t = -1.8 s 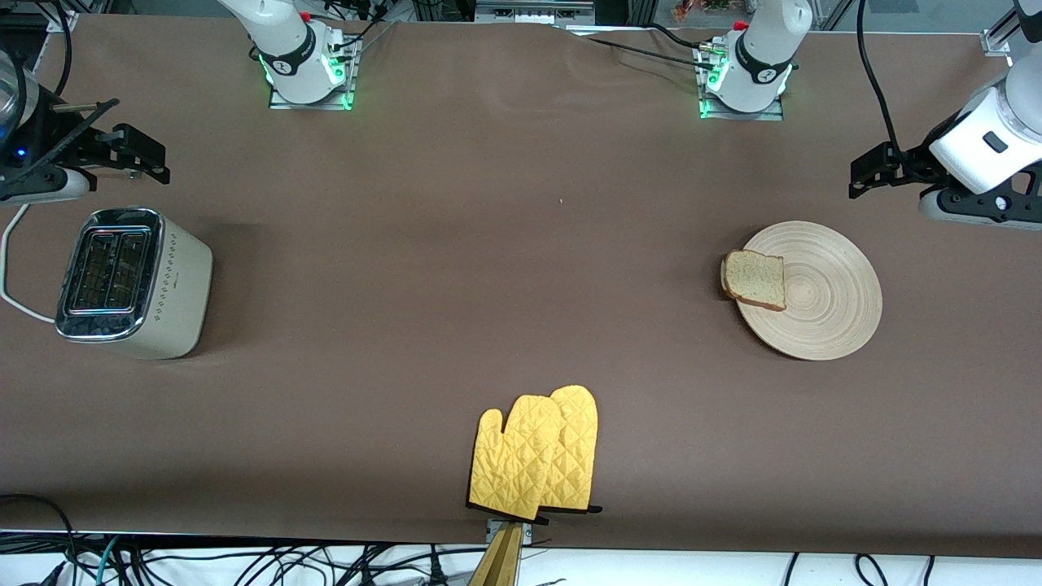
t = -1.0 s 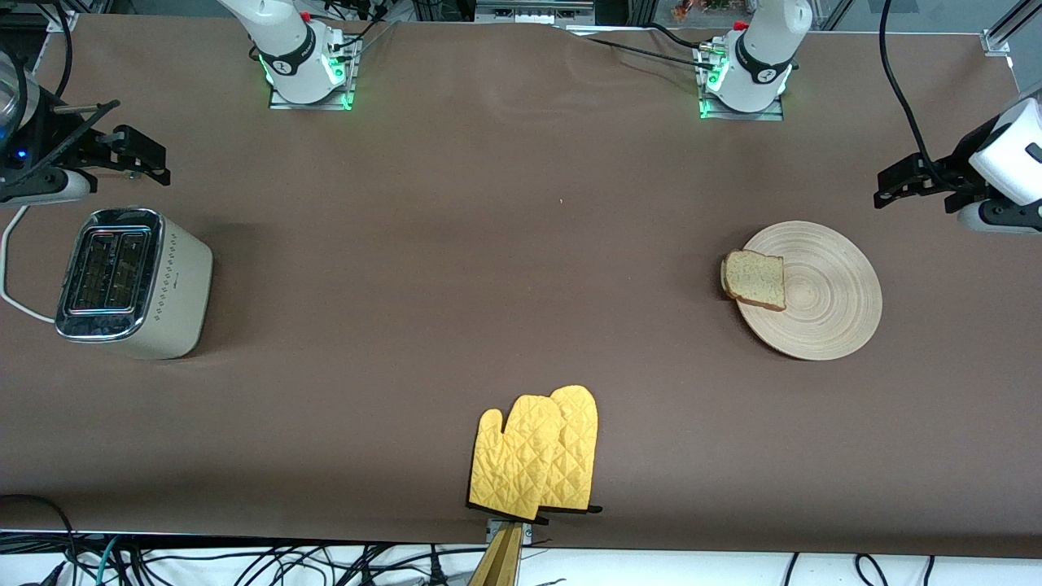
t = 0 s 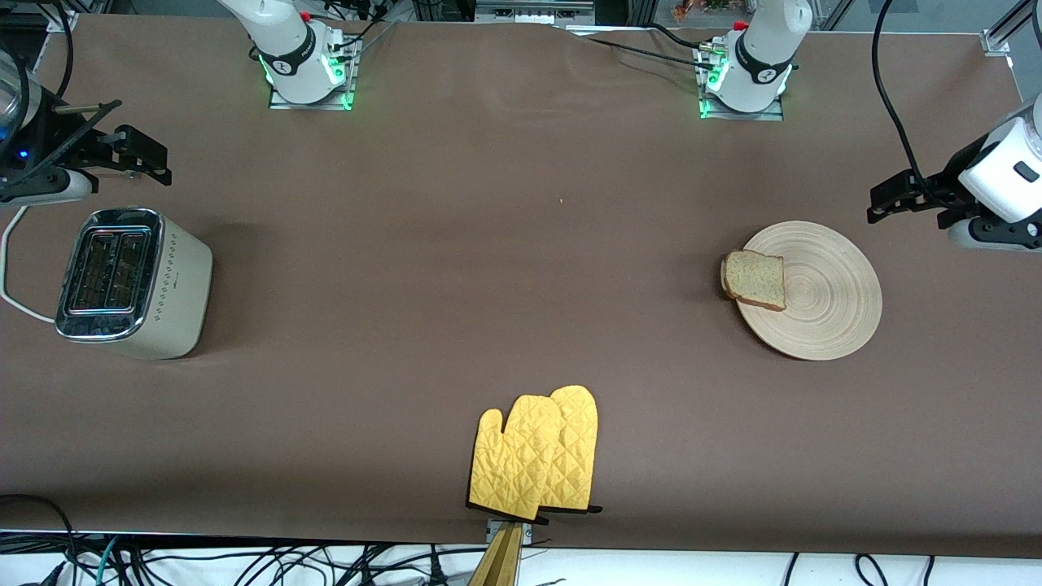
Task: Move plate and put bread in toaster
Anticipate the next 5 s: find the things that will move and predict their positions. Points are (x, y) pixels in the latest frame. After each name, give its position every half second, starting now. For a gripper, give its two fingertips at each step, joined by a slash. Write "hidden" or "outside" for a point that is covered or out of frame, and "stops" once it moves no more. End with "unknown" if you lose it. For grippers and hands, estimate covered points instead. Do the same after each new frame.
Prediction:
robot's left gripper: (872, 216)/(937, 220) (876, 223)/(941, 227) (876, 223)/(941, 227) (876, 223)/(941, 227) (876, 223)/(941, 227) (876, 223)/(941, 228) (876, 223)/(941, 228) (877, 223)/(942, 228) (867, 241)/(930, 245) (891, 253)/(951, 256) (909, 274)/(950, 284)

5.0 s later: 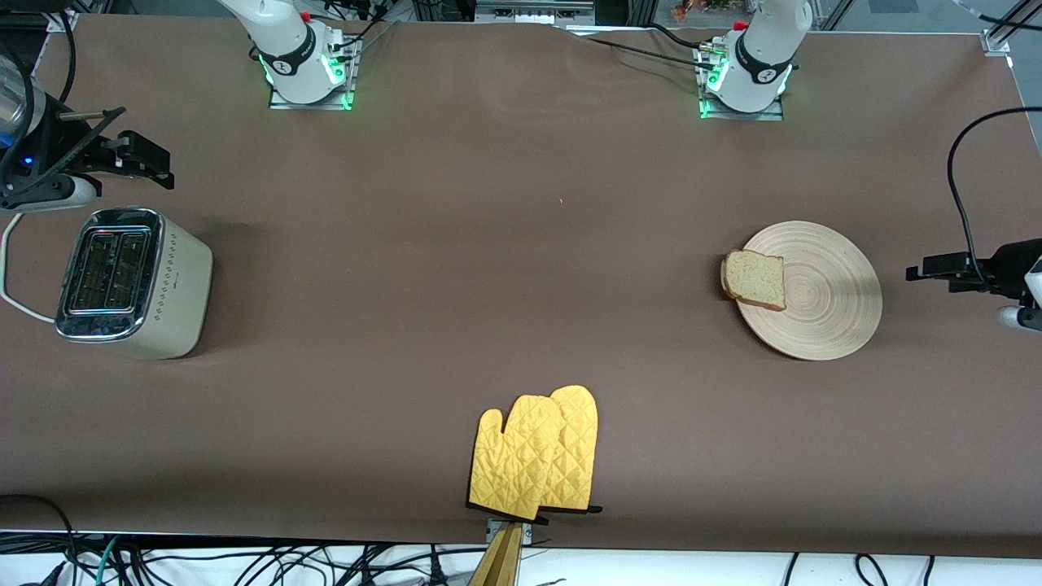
round wooden plate: (809, 290) (809, 290) (808, 290) (807, 290) (803, 291) (796, 293) (757, 300) (668, 310) (578, 311) (519, 308) (512, 310)
slice of bread: (754, 278) (754, 278) (753, 278) (751, 278) (747, 279) (736, 282) (697, 287) (611, 293) (524, 295) (468, 295) (464, 298)
robot's left gripper: (908, 275)/(948, 286) (899, 282)/(921, 297) (877, 285)/(891, 297) (851, 283)/(859, 292) (845, 284)/(846, 286) (845, 282)/(845, 284) (827, 295)/(827, 297) (718, 312)/(718, 313) (612, 310)/(612, 311) (562, 306)/(563, 307) (560, 304)/(566, 309)
robot's right gripper: (98, 188)/(165, 181) (98, 188)/(165, 181) (98, 188)/(165, 181) (98, 188)/(165, 181) (98, 188)/(165, 181) (98, 188)/(165, 181) (94, 194)/(159, 189) (85, 212)/(145, 213) (116, 230)/(170, 231) (190, 247)/(231, 247) (265, 271)/(302, 268)

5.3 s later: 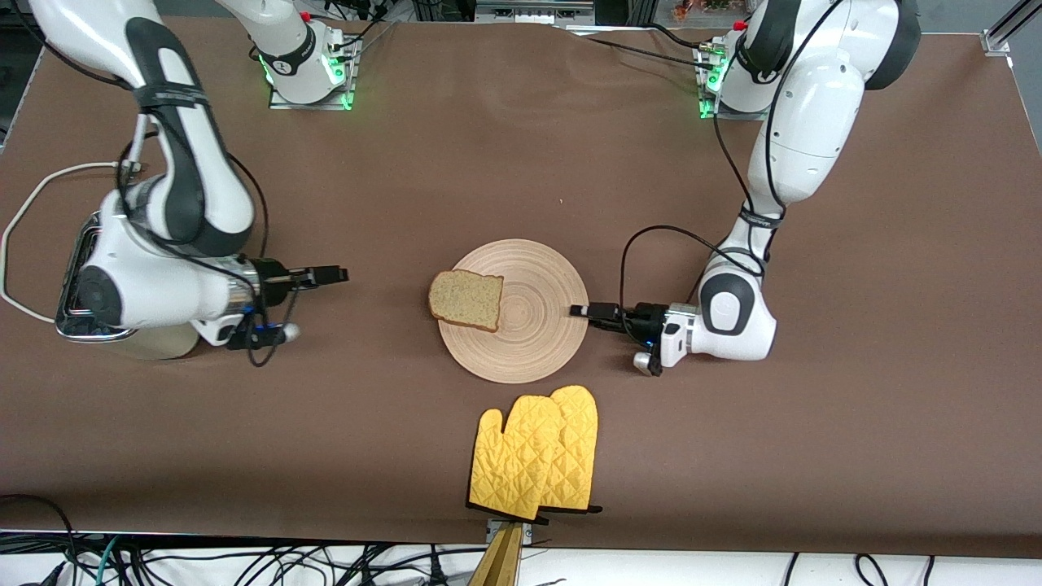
slice of bread: (466, 300) (466, 300) (466, 300) (465, 300) (434, 300) (318, 285) (203, 270) (88, 253) (86, 262) (103, 269) (119, 278)
robot's left gripper: (571, 310)/(578, 316) (653, 323)/(668, 339) (752, 310)/(769, 328) (818, 266)/(856, 290) (857, 210)/(918, 221) (881, 205)/(948, 199) (903, 209)/(968, 200) (896, 210)/(960, 202) stops
robot's right gripper: (306, 281)/(345, 274) (382, 298)/(419, 292) (417, 294)/(450, 294) (433, 296)/(440, 295) (424, 293)/(427, 293) (320, 288)/(323, 287) (172, 260)/(177, 260) (50, 240)/(56, 240) (51, 251)/(56, 252) (70, 260)/(87, 261) (65, 254)/(129, 253)

